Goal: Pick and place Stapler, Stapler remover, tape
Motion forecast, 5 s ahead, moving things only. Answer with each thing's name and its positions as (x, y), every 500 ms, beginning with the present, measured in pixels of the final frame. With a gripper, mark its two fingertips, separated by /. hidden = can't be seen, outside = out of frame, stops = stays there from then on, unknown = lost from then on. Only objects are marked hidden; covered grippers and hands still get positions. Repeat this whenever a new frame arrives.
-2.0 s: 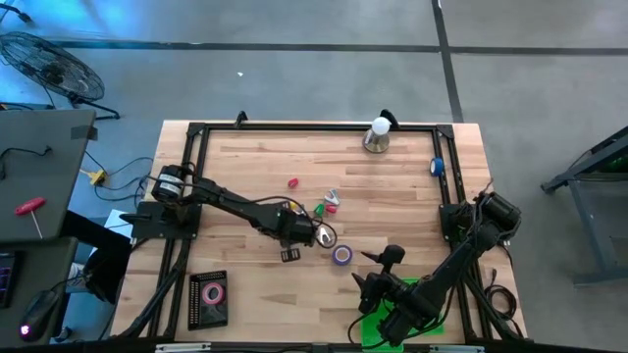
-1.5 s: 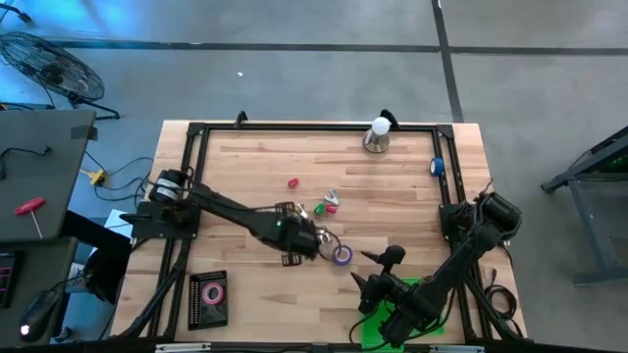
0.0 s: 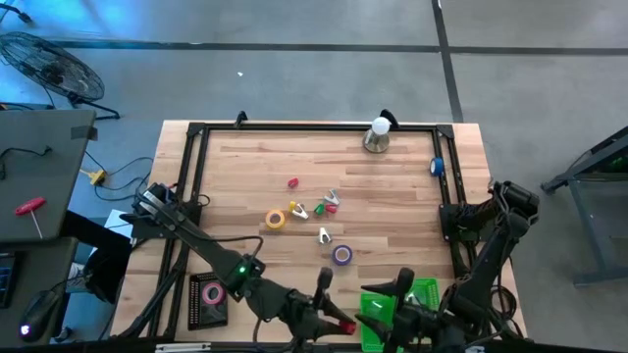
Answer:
small red stapler: (346, 327) (347, 326) (347, 326) (347, 325) (346, 323) (353, 313) (366, 302) (384, 304) hidden (374, 322) hidden
robot's left gripper: (356, 325)/(354, 331) (356, 325)/(354, 331) (356, 325)/(354, 330) (356, 324)/(354, 330) (357, 318)/(351, 336) (357, 324)/(350, 349) (332, 296)/(335, 317) (304, 265)/(311, 280) (311, 257)/(316, 272) (314, 258)/(317, 273) (306, 261)/(307, 276)
robot's right gripper: (355, 314)/(361, 288) (344, 335)/(343, 306) (342, 337)/(341, 309) (341, 325)/(341, 318) (341, 323)/(341, 316) (341, 318)/(342, 311) (361, 304)/(362, 298) (380, 309)/(382, 304) (384, 321)/(387, 315) (373, 325)/(378, 312) (349, 303)/(349, 290)

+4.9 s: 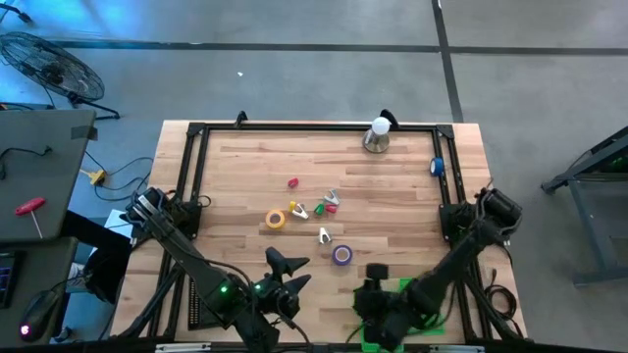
purple tape roll: (341, 255) (341, 255) hidden hidden hidden hidden hidden (330, 268) (324, 286) (320, 328) (315, 342)
robot's left gripper: (309, 260)/(310, 276) (293, 272)/(297, 286) (285, 283)/(290, 299) (285, 282)/(290, 297) (285, 283)/(289, 298) (285, 282)/(288, 298) (285, 283)/(288, 298) (284, 280)/(288, 295) (284, 280)/(288, 297) (283, 277)/(290, 292) (294, 296)/(298, 309)
robot's right gripper: (352, 306)/(353, 292) (346, 272)/(345, 262) (346, 265)/(345, 256) (341, 259)/(340, 250) (340, 267)/(340, 258) (343, 271)/(342, 262) (341, 269)/(341, 267) (330, 274)/(330, 272) (316, 289)/(316, 287) (318, 345)/(317, 342) (314, 351)/(313, 350)

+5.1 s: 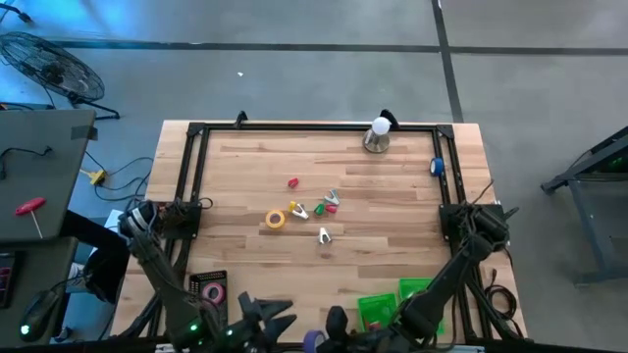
purple tape roll: (314, 343) (315, 347) (315, 348) (314, 350) (312, 351) (310, 351) (303, 348) (299, 344) (289, 338) (264, 342) hidden
robot's left gripper: (293, 304)/(297, 317) (295, 316)/(298, 328) (299, 328)/(300, 339) (301, 333)/(302, 345) (302, 342)/outside outside (314, 335)/(312, 347) (312, 333)/(312, 337) (301, 315)/(301, 317) (267, 328)/(269, 330) (277, 294)/(278, 296)
robot's right gripper: outside outside outside outside outside outside outside outside (313, 346)/(311, 331) (334, 335)/(336, 318) (329, 324)/(331, 307)

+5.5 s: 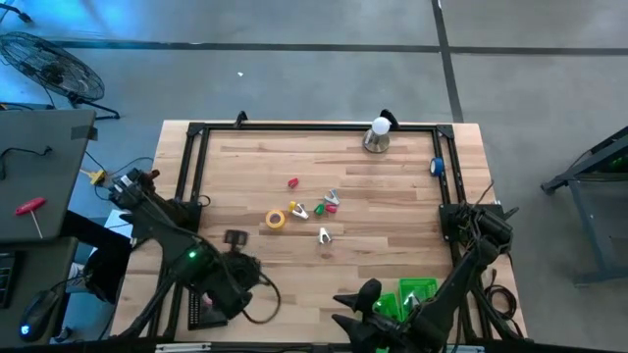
robot's left gripper: (246, 269)/(246, 272) (209, 285)/(210, 288) (209, 274)/(209, 277) (209, 281)/(209, 289) (198, 276)/(200, 287) (211, 278)/(212, 289) (242, 256)/(242, 267) (254, 249)/(256, 260) (259, 219)/(260, 229) (269, 218)/(265, 227) (275, 219)/(269, 227)
robot's right gripper: (333, 315)/(334, 298) (334, 314)/(336, 296) (329, 306)/(331, 288) (327, 307)/(328, 289) (327, 307)/(328, 289) (334, 292)/(337, 275) (341, 278)/(346, 262) (341, 278)/(346, 262) (341, 277)/(346, 261) (344, 283)/(348, 267) (350, 304)/(356, 286)

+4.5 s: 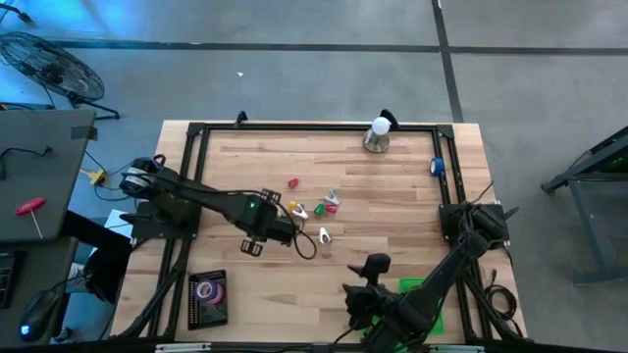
robot's left gripper: (269, 218)/(265, 227) (275, 219)/(269, 227) (309, 234)/(302, 241) (309, 239)/(301, 245) (291, 240)/(284, 249) (268, 263)/(262, 274) (245, 284)/(238, 295) (239, 284)/(233, 296) (240, 282)/(235, 294) stops
robot's right gripper: (344, 283)/(348, 267) (350, 304)/(356, 286) (354, 317)/(359, 298) (352, 321)/(358, 302) (345, 266)/(355, 250) (326, 216)/(335, 203) (325, 182)/(333, 170) (328, 192)/(335, 180) (336, 198)/(343, 186) (332, 193)/(339, 182) (331, 191)/(337, 183)

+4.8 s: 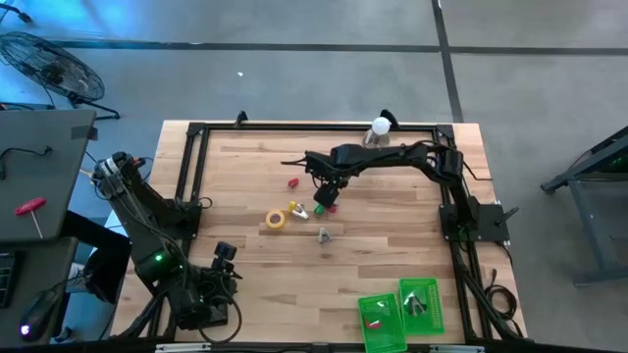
robot's right gripper: (330, 192)/(337, 183) (333, 192)/(339, 184) (332, 194)/(338, 186) (334, 196)/(339, 190) (330, 195)/(330, 194) (328, 194)/(328, 194) (327, 195)/(327, 195) (320, 194)/(322, 192) stops

